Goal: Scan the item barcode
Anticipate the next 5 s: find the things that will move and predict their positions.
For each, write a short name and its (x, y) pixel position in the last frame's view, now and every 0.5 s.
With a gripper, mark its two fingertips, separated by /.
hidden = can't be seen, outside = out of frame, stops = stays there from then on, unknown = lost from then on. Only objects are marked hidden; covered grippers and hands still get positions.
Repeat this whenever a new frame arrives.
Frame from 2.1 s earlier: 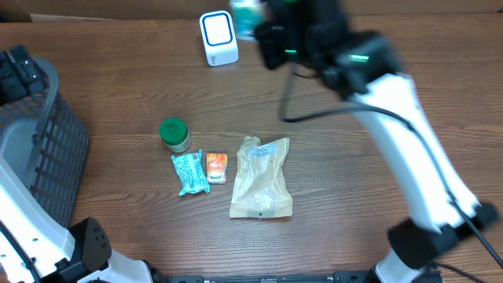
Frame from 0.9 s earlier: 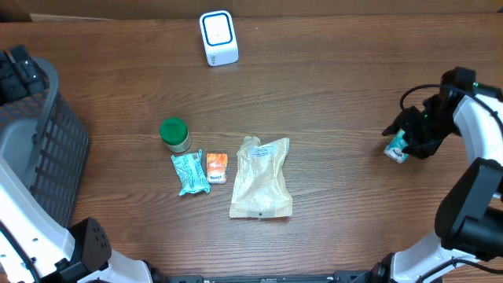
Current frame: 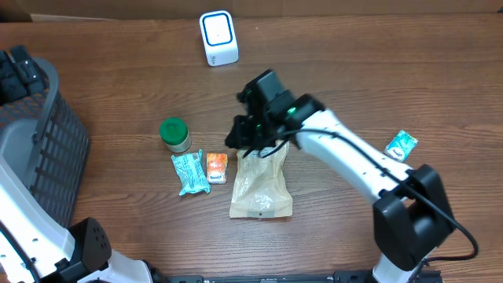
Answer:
beige snack pouch: (261, 179) (261, 179) (262, 179) (263, 179) (263, 178) (262, 178) (261, 178) (284, 173) (319, 168) (328, 181) (259, 188)
robot's right gripper: (227, 145)/(230, 145) (211, 174)/(212, 174) (239, 165)/(241, 165) (251, 155)/(258, 154) (277, 136)/(289, 136) (281, 166)/(300, 170) (265, 167)/(283, 175) (278, 171)/(278, 171) (333, 156)/(333, 156) (327, 164)/(330, 163) (266, 178)/(292, 167)

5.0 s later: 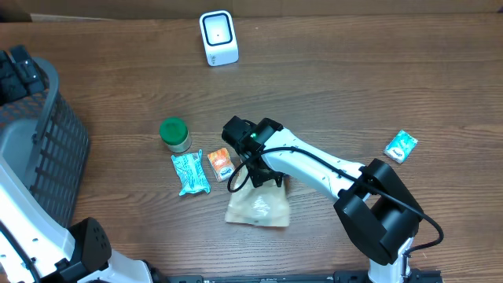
beige snack pouch: (259, 189) (258, 185) (260, 182) (259, 182) (258, 182) (297, 176) (336, 170) (344, 173) (335, 176) (325, 178) (325, 178)
robot's right gripper: (266, 178)/(293, 167) (272, 173)/(299, 168) (281, 154)/(308, 156) (286, 166)/(304, 172) (263, 172)/(272, 176) (279, 175)/(279, 175) (347, 151)/(347, 151) (358, 159)/(358, 159) (320, 165)/(330, 162) (282, 167)/(297, 163) (323, 112)/(346, 115)

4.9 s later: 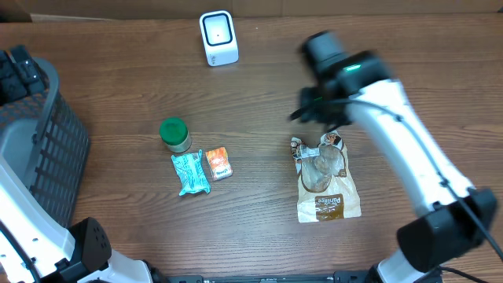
beige snack pouch: (325, 178) (325, 178) (325, 178) (307, 182) (304, 175) (306, 165) (292, 161) (264, 164) stops
robot's left gripper: outside/(30, 72) outside/(30, 72) outside/(30, 72) outside/(30, 72) outside/(30, 72) outside/(30, 72) outside/(30, 72) outside/(30, 72) outside/(21, 73) (17, 73)/(57, 50) (158, 72)/(158, 72)
robot's right gripper: (309, 116)/(333, 117) (341, 139)/(359, 144) (329, 163)/(348, 168) (313, 175)/(325, 177) (311, 178)/(311, 178) (317, 152)/(317, 152) (301, 149)/(308, 150) (298, 148)/(299, 148) (305, 148)/(307, 149) (321, 141)/(323, 142) (320, 139)/(322, 140)

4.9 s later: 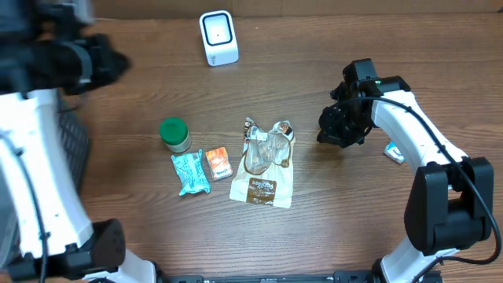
beige snack pouch: (264, 164) (264, 164) (264, 164) (264, 164) (264, 164) (266, 164) (268, 163) (266, 163) (265, 163) (275, 164) (277, 158)
robot's left gripper: (132, 66)/(132, 66) (230, 116)/(230, 116) (249, 153)/(249, 153) (254, 160)/(254, 160) (245, 159)/(245, 159) (248, 159)/(248, 159) (248, 160)/(248, 160) (248, 162)/(248, 162) (243, 164)/(243, 164) (221, 112)/(222, 112) (120, 95)/(123, 94)
robot's right gripper: (320, 140)/(322, 140) (318, 139)/(320, 139) (318, 138)/(320, 138) (318, 138)/(320, 139) (306, 149)/(313, 152) (300, 150)/(309, 153) (291, 159)/(300, 164) (266, 154)/(273, 158) (267, 159)/(267, 159) (276, 163)/(276, 163) (275, 162)/(276, 162)

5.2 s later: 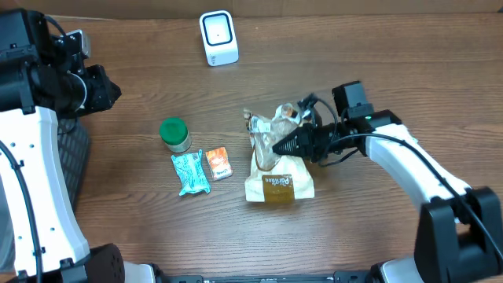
beige snack pouch: (277, 155) (281, 149) (274, 152) (274, 143) (271, 115) hidden (253, 13) (248, 17) (242, 21) hidden (341, 79)
robot's left gripper: (104, 96)/(115, 93) (84, 99)/(130, 91) (81, 100)/(127, 92) stops
robot's right gripper: (277, 150)/(277, 150) (280, 144)/(280, 144) (274, 148)/(274, 148) (271, 145)/(271, 145) (274, 60)/(275, 60) outside (247, 20)/(247, 20) (243, 24)/(243, 24) (243, 26)/(243, 26) (270, 25)/(270, 25) (337, 78)/(337, 78)

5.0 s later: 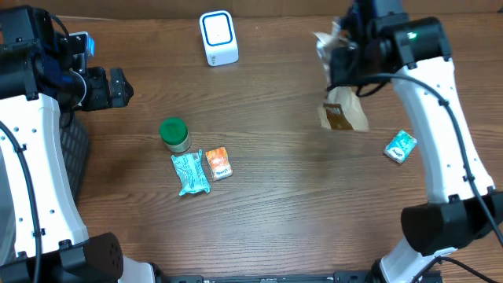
beige snack pouch: (341, 79) (358, 109) (374, 140) stops
orange tissue pack: (219, 164) (219, 164) (219, 164) (219, 164) (219, 164) (219, 164) (225, 161) (242, 155) (251, 148) (247, 142) (245, 138)
robot's right gripper: (337, 78)/(337, 78) (365, 120)/(365, 120) (383, 130)/(403, 142) (379, 105)/(402, 116) (292, 106)/(293, 106) (221, 138)/(221, 138) (212, 162)/(212, 162) (232, 180)/(232, 180) (261, 140)/(261, 140) (253, 132)/(257, 131) (247, 140)/(261, 141)

